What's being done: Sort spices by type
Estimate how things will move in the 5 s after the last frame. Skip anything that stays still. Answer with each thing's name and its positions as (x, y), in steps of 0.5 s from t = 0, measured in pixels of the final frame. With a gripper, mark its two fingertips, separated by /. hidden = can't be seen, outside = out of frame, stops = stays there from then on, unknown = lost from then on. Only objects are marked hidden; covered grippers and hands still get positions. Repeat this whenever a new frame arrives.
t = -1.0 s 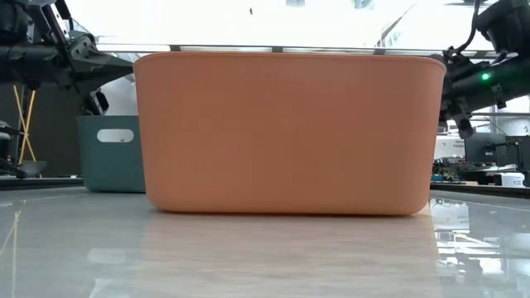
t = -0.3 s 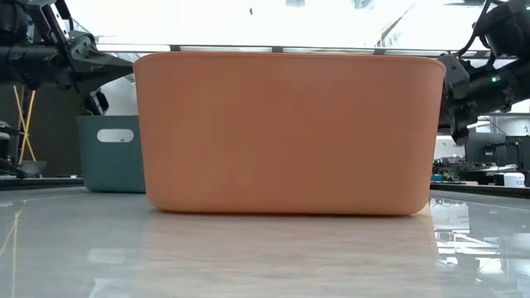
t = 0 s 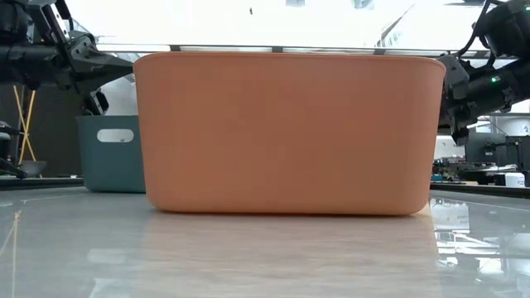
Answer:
robot's left gripper: (135, 70)/(135, 70) (133, 68)/(133, 68) (124, 61)/(124, 61) (124, 64)/(124, 64) (125, 66)/(125, 66) stops
robot's right gripper: (387, 141)/(387, 141) (387, 141)/(387, 141) (387, 141)/(387, 141) (387, 141)/(387, 141) (387, 141)/(387, 141) (401, 118)/(401, 118) (409, 108)/(409, 108) stops

